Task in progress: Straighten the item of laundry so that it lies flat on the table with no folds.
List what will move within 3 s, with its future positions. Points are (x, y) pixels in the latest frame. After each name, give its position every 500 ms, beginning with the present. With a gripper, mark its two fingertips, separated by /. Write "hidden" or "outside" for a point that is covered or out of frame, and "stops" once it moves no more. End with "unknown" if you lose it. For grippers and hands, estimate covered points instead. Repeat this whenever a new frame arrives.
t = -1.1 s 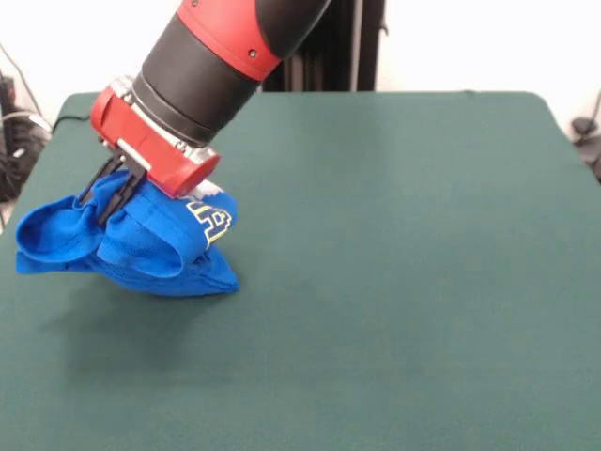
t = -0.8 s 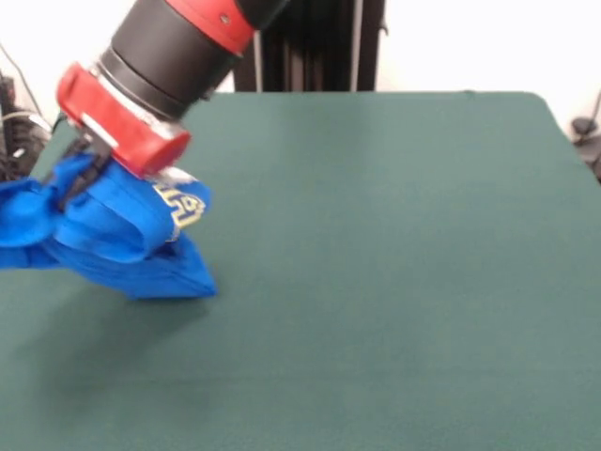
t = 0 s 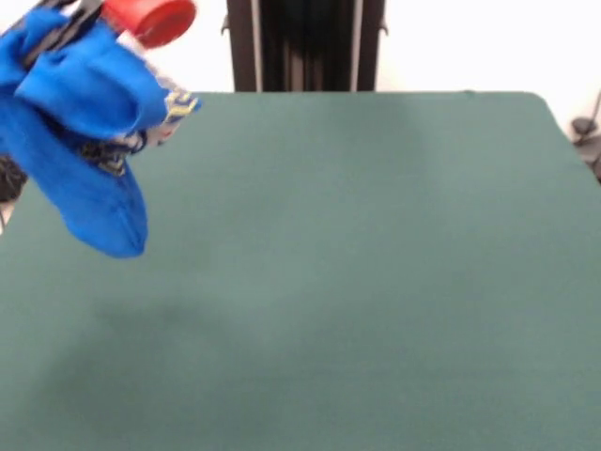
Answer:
blue printed T-shirt: (77, 127) (224, 89) (239, 98) (245, 170) (267, 210) (281, 217) (280, 215)
gripper: (21, 51)/(20, 50) outside (210, 36)/(209, 35) (199, 134)/(199, 133) (212, 178)/(211, 178) (241, 194)/(240, 194) (266, 165)/(265, 165)

